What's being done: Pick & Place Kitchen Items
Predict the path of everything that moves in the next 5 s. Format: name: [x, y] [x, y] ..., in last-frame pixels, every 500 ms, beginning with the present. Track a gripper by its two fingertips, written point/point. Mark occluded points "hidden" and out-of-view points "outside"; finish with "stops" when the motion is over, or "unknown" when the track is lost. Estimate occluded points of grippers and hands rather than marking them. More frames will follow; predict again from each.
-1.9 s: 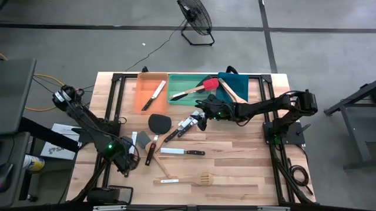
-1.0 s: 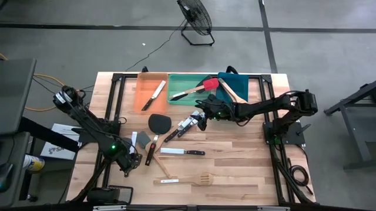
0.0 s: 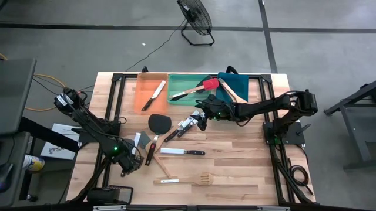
black-handled knife: [131, 154] [127, 147] [134, 131] [147, 110] [152, 94] [151, 91] [150, 93] [151, 95] stops
robot's left gripper: [128, 161]/[130, 162] [124, 153]/[127, 154] [133, 135]/[135, 136] [144, 117]/[146, 118] [151, 96]/[152, 97] [147, 92]/[149, 93] [147, 97]/[149, 98] [147, 97]/[149, 99] [148, 98]/[150, 100] [148, 97]/[152, 100] [148, 103]/[152, 107]

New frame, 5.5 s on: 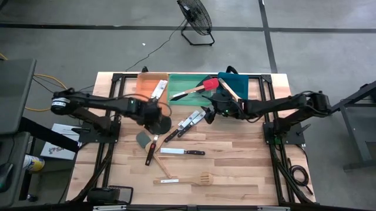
wide black spatula: [157, 132] [157, 132] [157, 132] [157, 132] [157, 133] [157, 135] [163, 136] stops
robot's left gripper: [146, 119]/[150, 123] [149, 132]/[154, 136] [154, 139]/[158, 142] [153, 140]/[157, 144] [153, 141]/[155, 142] [152, 137]/[152, 137] [157, 131]/[158, 132] [161, 135]/[162, 141] [159, 136]/[162, 143] [160, 137]/[163, 145] [161, 140]/[162, 142]

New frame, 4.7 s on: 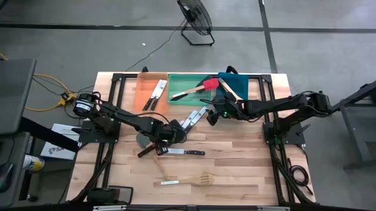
wide black spatula: [164, 137] [164, 135] [164, 131] [175, 110] [186, 87] [188, 83] [187, 84] [186, 83] [187, 82] stops
robot's left gripper: [160, 138]/[162, 144] [161, 140]/[162, 142] [161, 135]/[162, 137] [171, 113]/[172, 115] [186, 87]/[187, 90] [190, 82]/[191, 85] [191, 85]/[192, 87] [185, 86]/[186, 87] [186, 87]/[188, 90] [183, 84]/[186, 88] [181, 81]/[183, 85]
robot's right gripper: [206, 110]/[213, 102] [206, 110]/[213, 102] [207, 110]/[214, 103] [208, 110]/[215, 103] [212, 108]/[219, 101] [217, 113]/[225, 106] [221, 115]/[229, 108] stops

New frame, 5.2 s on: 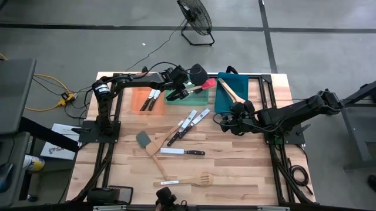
robot's left gripper: [180, 80]/[183, 84] [179, 81]/[181, 85] [181, 83]/[181, 83] [175, 97]/[175, 97] [175, 95]/[175, 95] [178, 95]/[178, 95] [174, 110]/[174, 110] [164, 119]/[164, 119] stops
robot's right gripper: [221, 113]/[229, 107] [220, 113]/[229, 107] [221, 112]/[229, 106] [221, 112]/[229, 106] [221, 112]/[229, 106] [221, 114]/[229, 108] [216, 124]/[222, 115] [205, 144]/[207, 134] [198, 154]/[199, 144] [199, 158]/[200, 147] [199, 157]/[200, 148]

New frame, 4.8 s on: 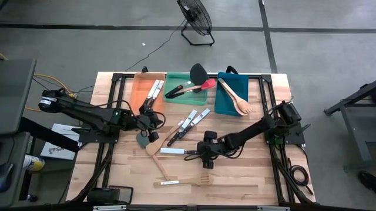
black-handled knife: [182, 152] [182, 151] [184, 149] [189, 136] [186, 115] [181, 97] [175, 92] [172, 93] [170, 95] [169, 97] [169, 98]
robot's left gripper: [163, 121]/[163, 121] [163, 121]/[163, 121] [163, 121]/[163, 121] [160, 117]/[160, 117] [160, 117]/[160, 117] [163, 113]/[163, 113] [171, 101]/[175, 109] [175, 97]/[179, 106] [174, 96]/[179, 104] [176, 98]/[178, 101] [176, 99]/[178, 102]
robot's right gripper: [199, 156]/[200, 146] [200, 154]/[201, 149] [202, 153]/[202, 151] [206, 144]/[206, 141] [205, 124]/[207, 121] [197, 110]/[199, 107] [189, 105]/[191, 102] [182, 106]/[184, 104] [180, 108]/[182, 106] [178, 110]/[179, 107] [177, 112]/[180, 107]

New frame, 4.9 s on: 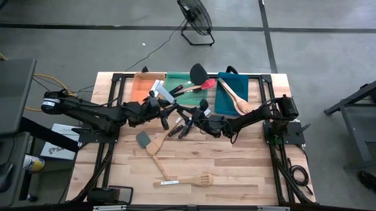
black-handled knife: [170, 98] [165, 97] [153, 95] [146, 93] stops
robot's left gripper: [176, 99]/[178, 102] [170, 95]/[173, 98] [157, 90]/[159, 92] [148, 93]/[150, 94] [146, 95]/[148, 97] [145, 98]/[147, 100] [144, 96]/[148, 100] [149, 94]/[153, 98] [156, 104]/[159, 109] [163, 124]/[164, 130] [169, 149]/[169, 156]
robot's right gripper: [178, 111]/[179, 108] [181, 114]/[189, 105] [186, 112]/[194, 104] [185, 115]/[191, 107] [184, 117]/[190, 109] [185, 118]/[191, 110] [185, 118]/[191, 110] [188, 124]/[193, 115] [192, 148]/[193, 138] [194, 151]/[196, 141] [201, 158]/[203, 148]

